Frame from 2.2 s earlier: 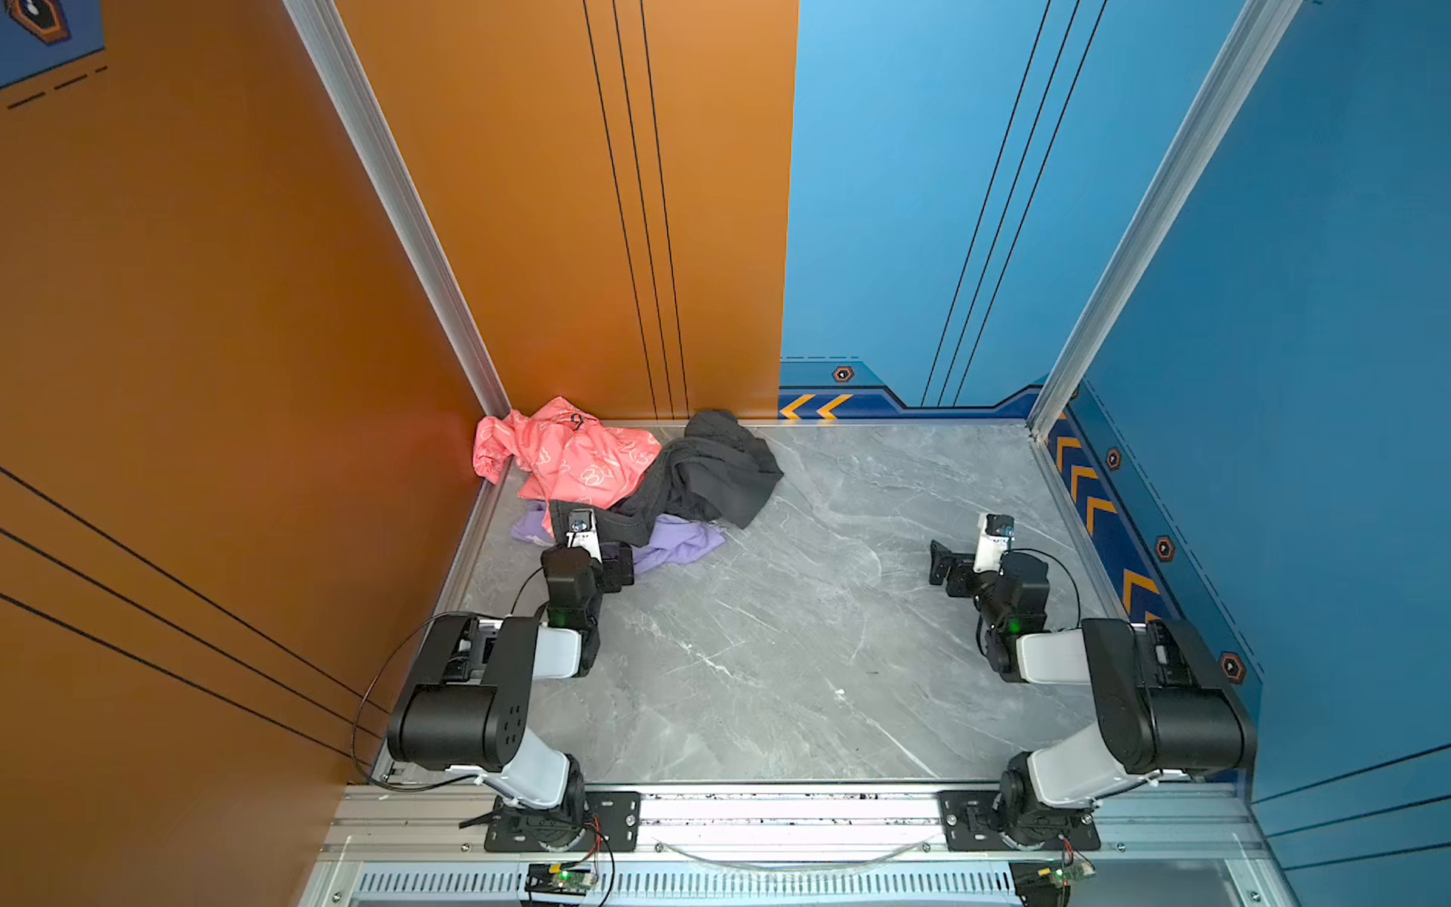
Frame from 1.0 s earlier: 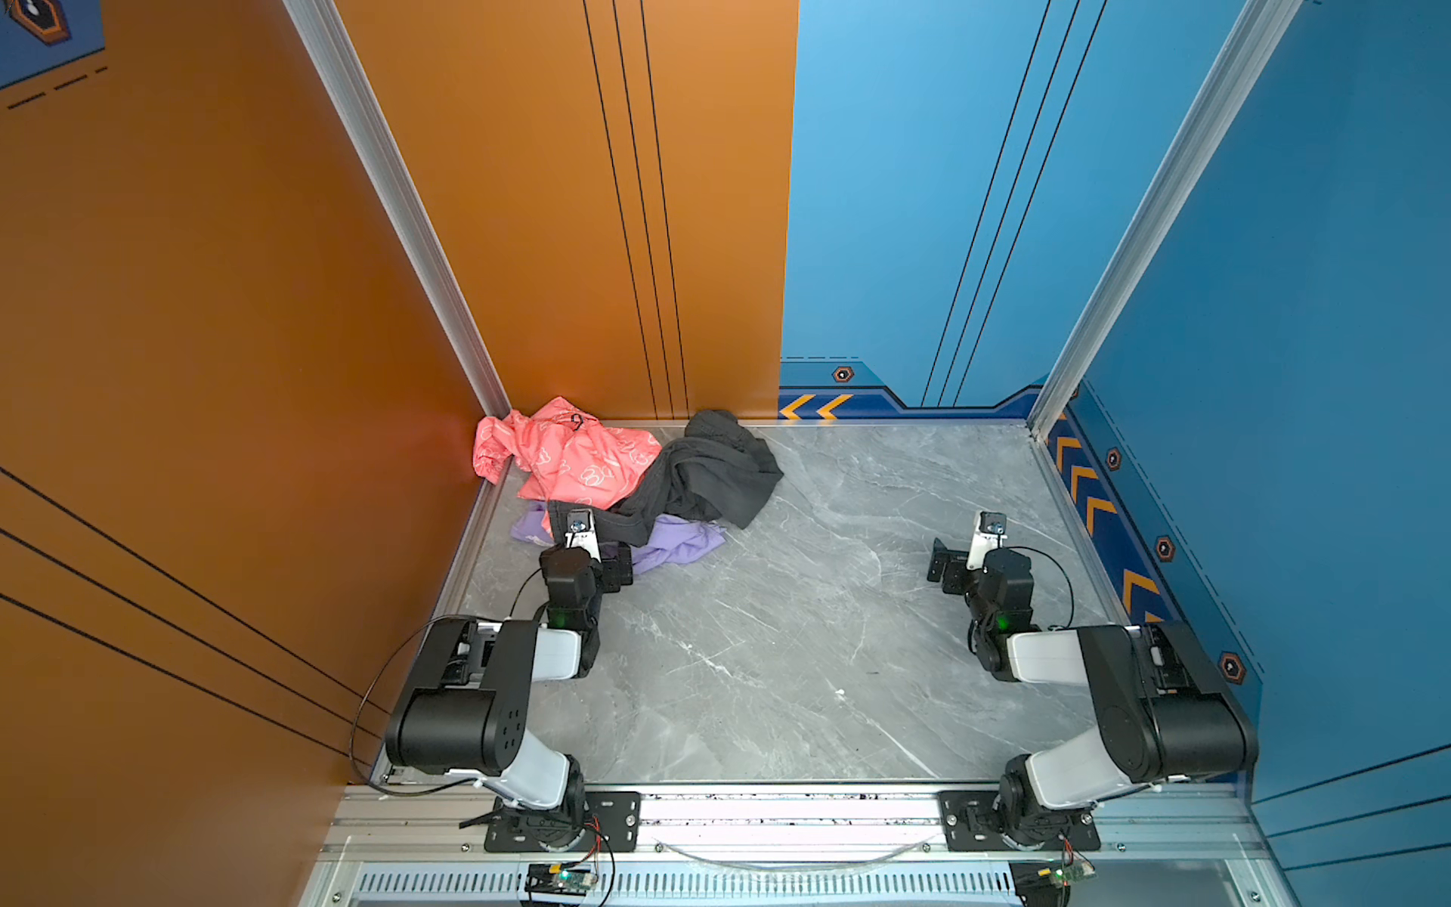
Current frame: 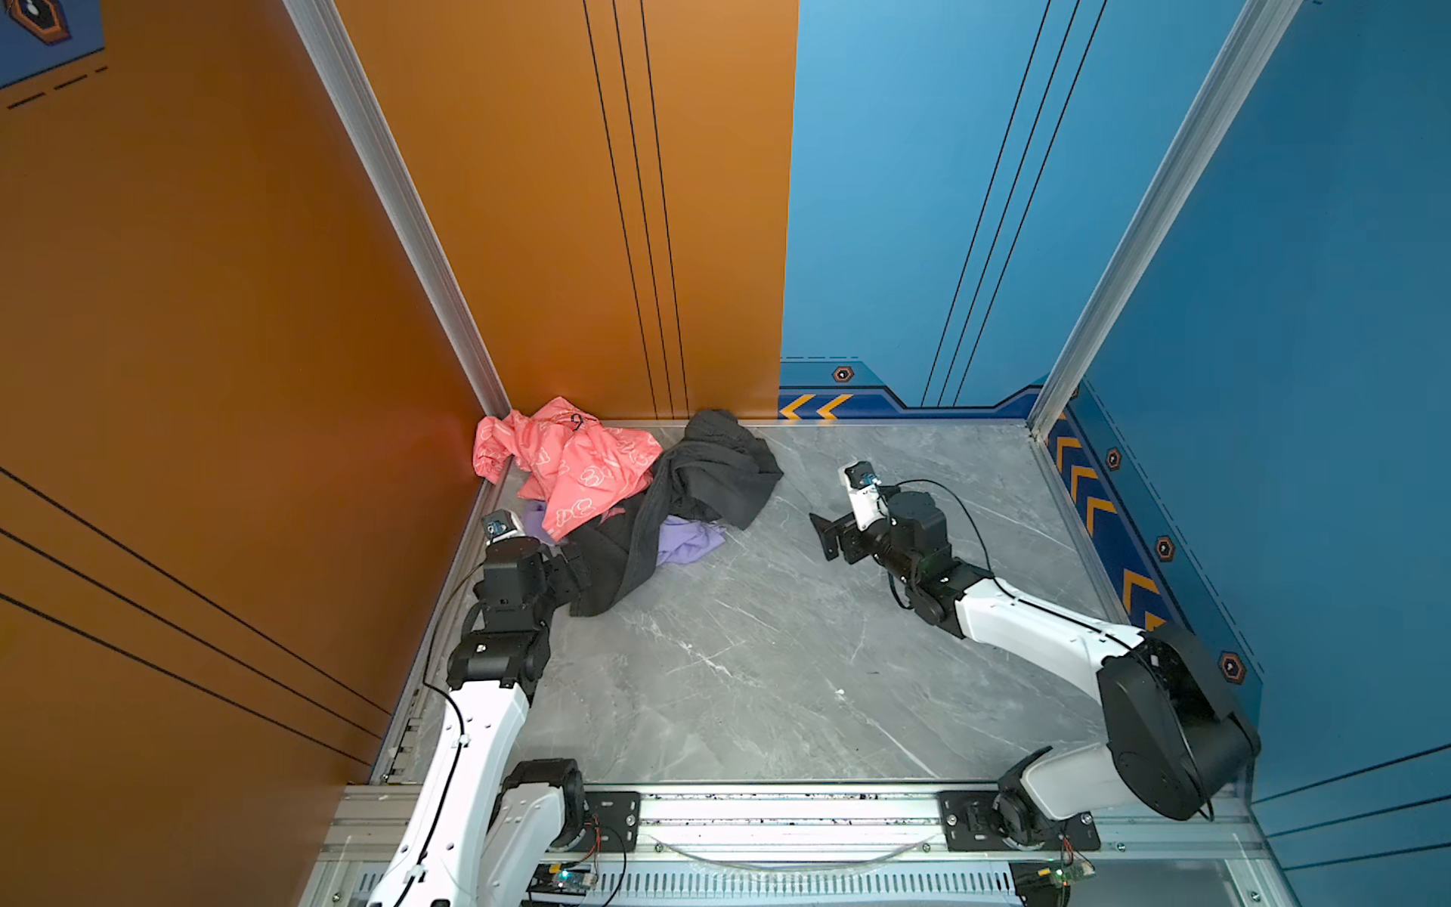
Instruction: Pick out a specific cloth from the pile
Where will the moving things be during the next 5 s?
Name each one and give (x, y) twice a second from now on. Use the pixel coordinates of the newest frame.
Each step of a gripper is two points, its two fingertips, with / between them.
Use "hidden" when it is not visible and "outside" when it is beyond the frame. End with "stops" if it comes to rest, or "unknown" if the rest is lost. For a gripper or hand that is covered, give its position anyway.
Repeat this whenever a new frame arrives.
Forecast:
purple cloth: (637, 535) (637, 535) (637, 535) (637, 535) (637, 535) (637, 535) (640, 535) (646, 536) (653, 544) (664, 552) (679, 553)
robot's left gripper: (512, 575)/(571, 549) (549, 593)/(580, 548) (576, 601)/(590, 553) (588, 553)/(608, 509) (580, 539)/(607, 500) (569, 542)/(599, 503) stops
robot's right gripper: (812, 516)/(860, 490) (739, 559)/(778, 520) (739, 569)/(777, 528) (707, 559)/(744, 522) (679, 539)/(704, 530) (677, 524)/(686, 527) (683, 520)/(684, 520) (683, 490)/(683, 491) (666, 505)/(666, 505) (671, 474)/(671, 474) (674, 435)/(674, 435)

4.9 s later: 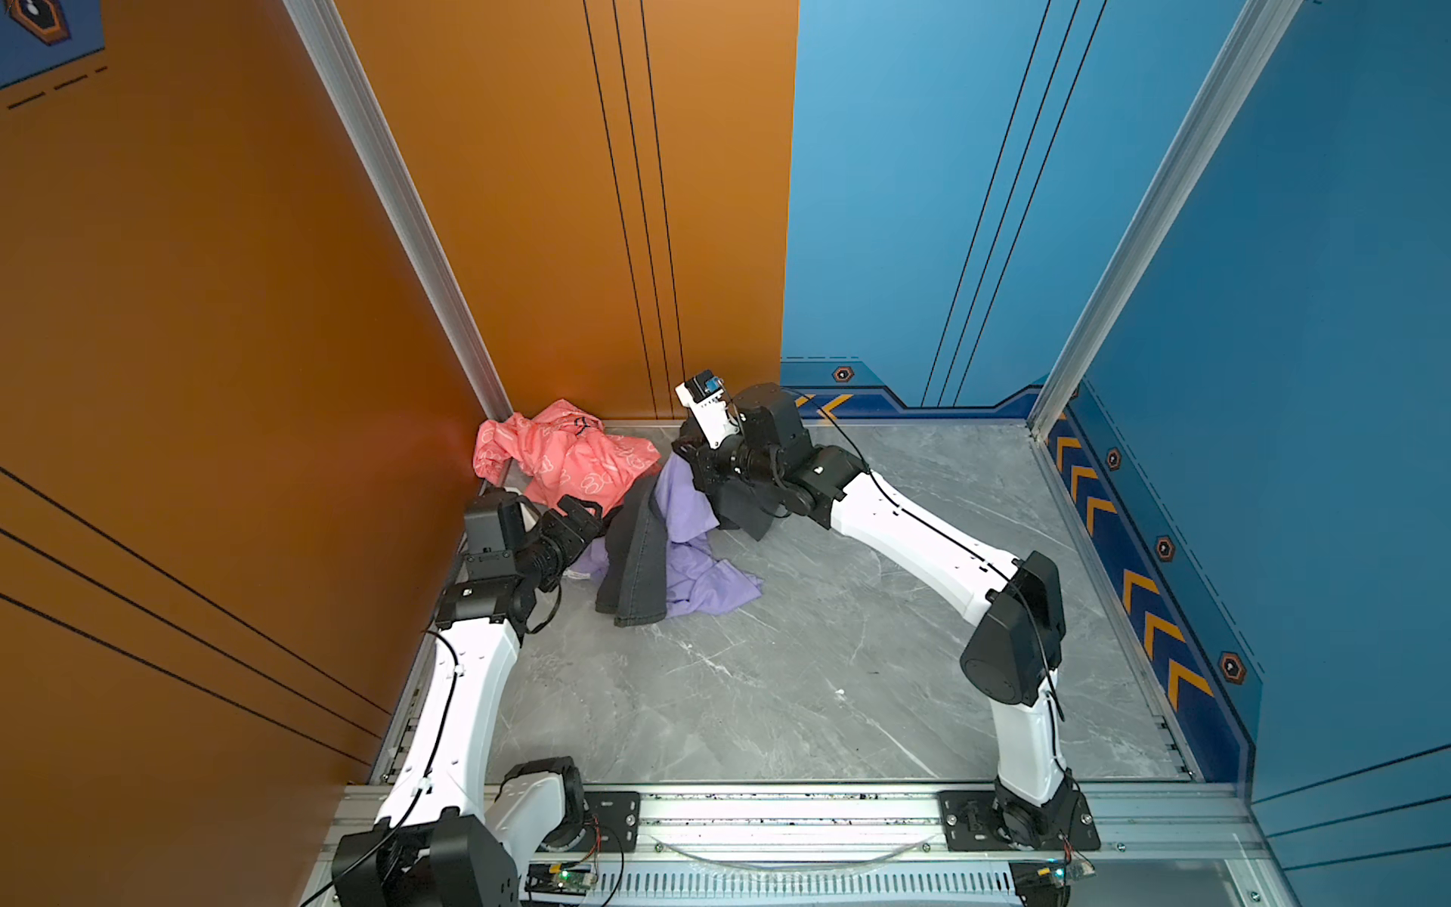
purple cloth: (676, 556) (692, 544) (734, 526) (739, 546) (752, 529) (780, 501) (819, 482) (881, 457) (947, 450) (980, 445) (959, 460)
dark grey trousers: (698, 503) (707, 494) (717, 499) (713, 499) (719, 494) (742, 486) (746, 488) (748, 502) (753, 524) stops
robot's left gripper: (568, 546)/(598, 507) (569, 544)/(599, 504) (576, 542)/(605, 503) (584, 531)/(615, 493) stops
robot's right gripper: (675, 446)/(675, 446) (690, 397)/(691, 396) (746, 381)/(746, 381) (758, 466)/(758, 466) (796, 402)/(796, 402) (817, 326)/(817, 326) (867, 297)/(867, 297) (958, 249)/(958, 249) (1038, 206)/(1038, 206) (1087, 194)/(1087, 194) (1029, 254)/(1029, 254)

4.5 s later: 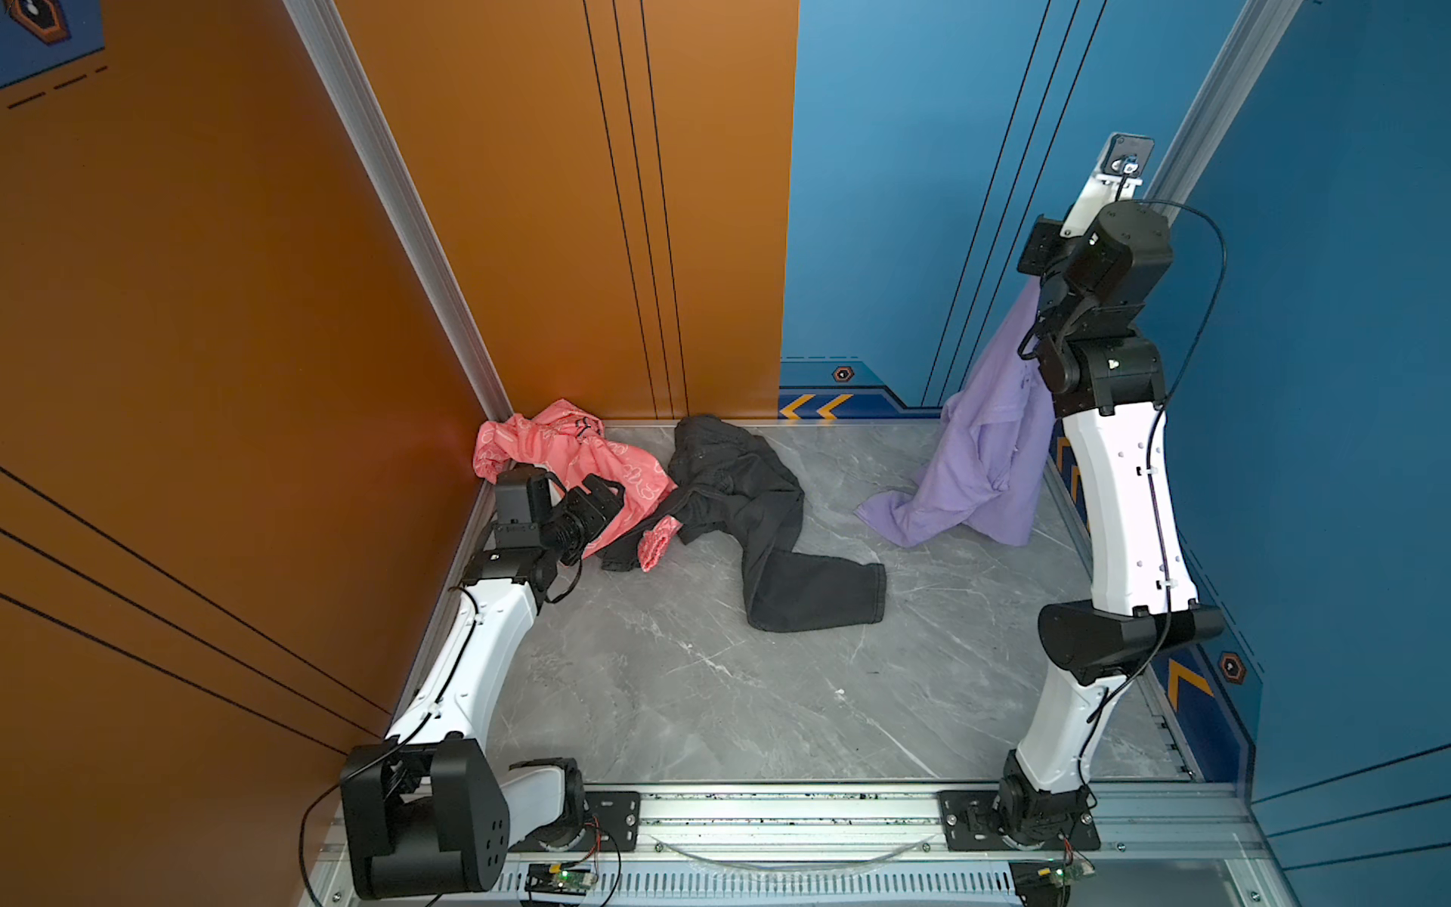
purple cloth: (982, 444) (958, 461) (941, 478) (936, 490) (936, 490) (936, 490) (936, 490) (945, 497) (967, 519) (980, 536) (968, 519)
robot's right gripper: (1083, 196)/(1083, 196) (1025, 261)/(1025, 261) (987, 367)/(1041, 377) (974, 366)/(1033, 378) (998, 341)/(1063, 356) (964, 436)/(1021, 450) (931, 486)/(980, 502) (937, 505)/(957, 513) (992, 552)/(996, 554) (988, 553)/(994, 556) (967, 527)/(989, 539)

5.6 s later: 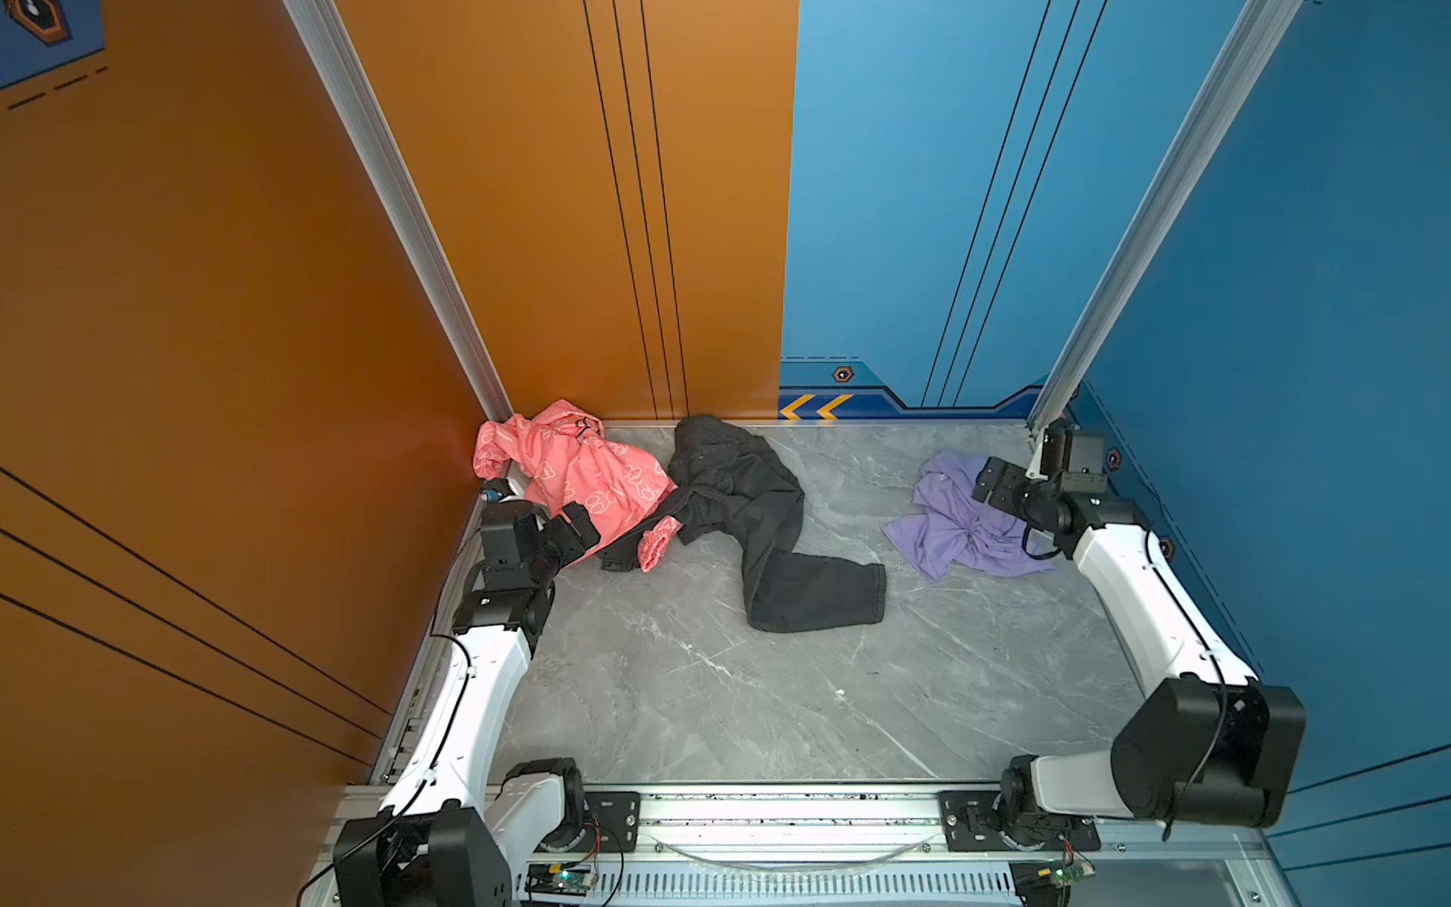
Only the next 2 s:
robot's left gripper: (535, 538)/(584, 509) (527, 560)/(583, 542) (544, 556)/(597, 544) (562, 549)/(614, 543) (571, 546)/(624, 544)
robot's right gripper: (980, 476)/(1033, 498) (973, 553)/(1029, 569) (956, 539)/(1010, 551) (941, 543)/(995, 549) (940, 542)/(994, 547)

